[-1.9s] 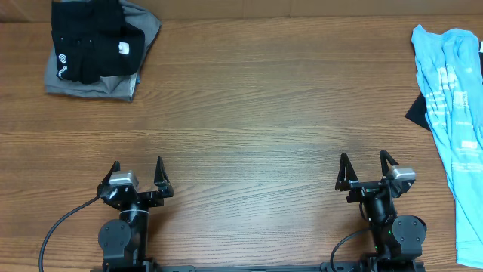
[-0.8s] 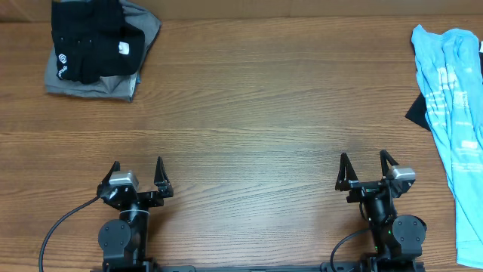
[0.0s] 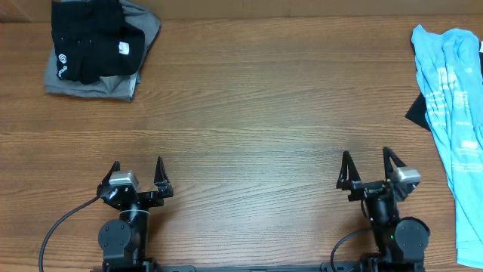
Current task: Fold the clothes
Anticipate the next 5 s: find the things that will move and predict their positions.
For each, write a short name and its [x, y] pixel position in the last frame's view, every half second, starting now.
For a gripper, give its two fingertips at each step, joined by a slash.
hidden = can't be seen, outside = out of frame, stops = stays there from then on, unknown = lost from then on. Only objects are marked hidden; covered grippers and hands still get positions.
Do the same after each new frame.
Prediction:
robot's right gripper: [344, 152]/[383, 147] [343, 179]/[370, 149] [386, 129]/[431, 120] [380, 42]/[426, 50] [442, 53]/outside outside [481, 116]/outside outside outside outside outside

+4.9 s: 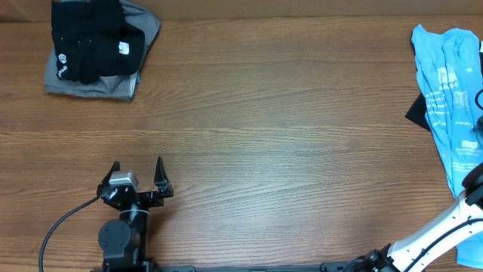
light blue t-shirt: [460, 121] [460, 121] [394, 107] [326, 99] [267, 106] stops
robot's left gripper: [120, 163]/[159, 158] [120, 163]/[159, 158] [120, 163]/[159, 158] [120, 163]/[159, 158] [120, 163]/[159, 158] [120, 163]/[159, 158] [120, 163]/[159, 158] [137, 150]/[176, 158] [136, 131]/[175, 135] [157, 137]/[186, 125] [135, 142]/[164, 121]
robot's right gripper: outside outside [365, 52]/[365, 52] [197, 82]/[201, 81] [211, 82]/[245, 75] [283, 72]/[323, 74] [288, 74]/[326, 81] [288, 75]/[326, 81] [288, 75]/[325, 81] [291, 77]/[329, 84] [291, 77]/[329, 83]

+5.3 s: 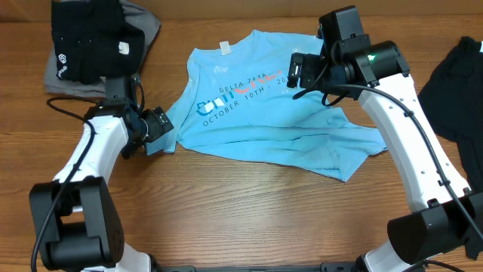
light blue t-shirt: [267, 106] [267, 106] [267, 106] [267, 106] [267, 106] [267, 106] [267, 106] [267, 106] [266, 105] [263, 113] [260, 136]
robot's left gripper: [138, 147]/[167, 127] [133, 147]/[162, 127] [137, 152]/[161, 136] [146, 145]/[152, 141] [146, 148]/[152, 144] [146, 149]/[152, 146] [146, 149]/[151, 146] [147, 149]/[151, 146] [149, 149]/[149, 149] [134, 133]/[134, 133] [102, 143]/[102, 143]
robot's right gripper: [291, 77]/[329, 83] [287, 72]/[324, 79] [285, 73]/[322, 80] [301, 91]/[340, 101] [309, 122]/[340, 136] [308, 128]/[332, 138] [314, 134]/[331, 141] [319, 134]/[328, 138] [326, 139]/[326, 139] [352, 125]/[353, 125] [378, 137]/[378, 137]

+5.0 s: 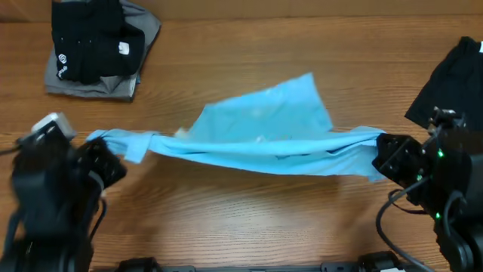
light blue t-shirt: [260, 136] [241, 154] [243, 155] [244, 154] [244, 154] [244, 154] [244, 154] [243, 155] [233, 155] [237, 176] [244, 166]
robot's left gripper: [102, 143]/[102, 143] [104, 151]/[104, 151] [122, 145]/[122, 144] [132, 146]/[132, 146] [135, 147]/[135, 147] [135, 146]/[135, 146] [135, 146]/[135, 146] [135, 150]/[135, 150] [117, 148]/[118, 147] [62, 173]/[62, 173] [49, 136]/[49, 136]
robot's right gripper: [378, 137]/[378, 137] [360, 130]/[360, 130] [340, 135]/[340, 135] [329, 140]/[329, 141] [327, 140]/[331, 142] [323, 143]/[329, 146] [324, 146]/[326, 147] [327, 152]/[327, 152] [346, 137]/[346, 138] [411, 133]/[411, 133] [470, 101]/[470, 101]

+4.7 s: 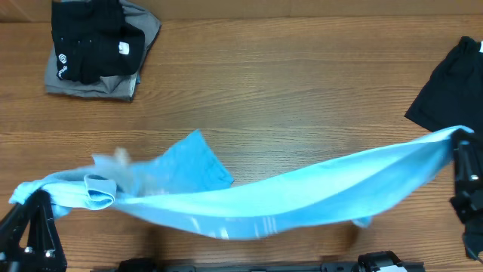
light blue t-shirt: [243, 189] [244, 151] [247, 146] [249, 148] [249, 148] [249, 148] [249, 148] [251, 148] [253, 149] stops
robot's left gripper: [40, 187]/[40, 186] [81, 61]/[81, 61] [172, 51]/[204, 38] [168, 77]/[204, 66] [151, 119]/[191, 110] [170, 157]/[206, 152] [171, 169]/[206, 164] [172, 167]/[206, 162] [171, 166]/[206, 161] [165, 163]/[199, 156] [165, 165]/[199, 157]
robot's right gripper: [450, 128]/[450, 128] [438, 61]/[438, 61] [386, 50]/[400, 62] [384, 70]/[415, 96] [355, 100]/[381, 113] [343, 130]/[361, 138] [343, 135]/[357, 142] [353, 144]/[353, 144] [368, 148]/[368, 148] [368, 150]/[375, 154] [364, 150]/[374, 155]

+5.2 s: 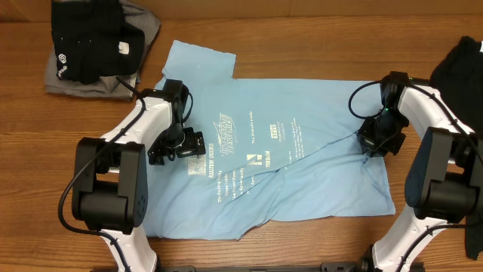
robot's left gripper: [164, 164]/[197, 156] [158, 161]/[189, 152] [140, 161]/[171, 147] [126, 165]/[156, 148] [111, 157]/[143, 137] [123, 137]/[162, 120] [157, 166]/[197, 159] [207, 196]/[246, 204] [212, 217]/[249, 226] [215, 224]/[250, 234] [211, 229]/[239, 237]
robot's right gripper: [365, 154]/[370, 157] [368, 154]/[368, 154] [369, 152]/[370, 152] [371, 151]/[371, 151] [377, 144]/[404, 160] [379, 132]/[413, 157] [360, 124]/[396, 148] [352, 106]/[386, 129] [369, 103]/[402, 129] [367, 106]/[399, 131] [366, 107]/[398, 131]

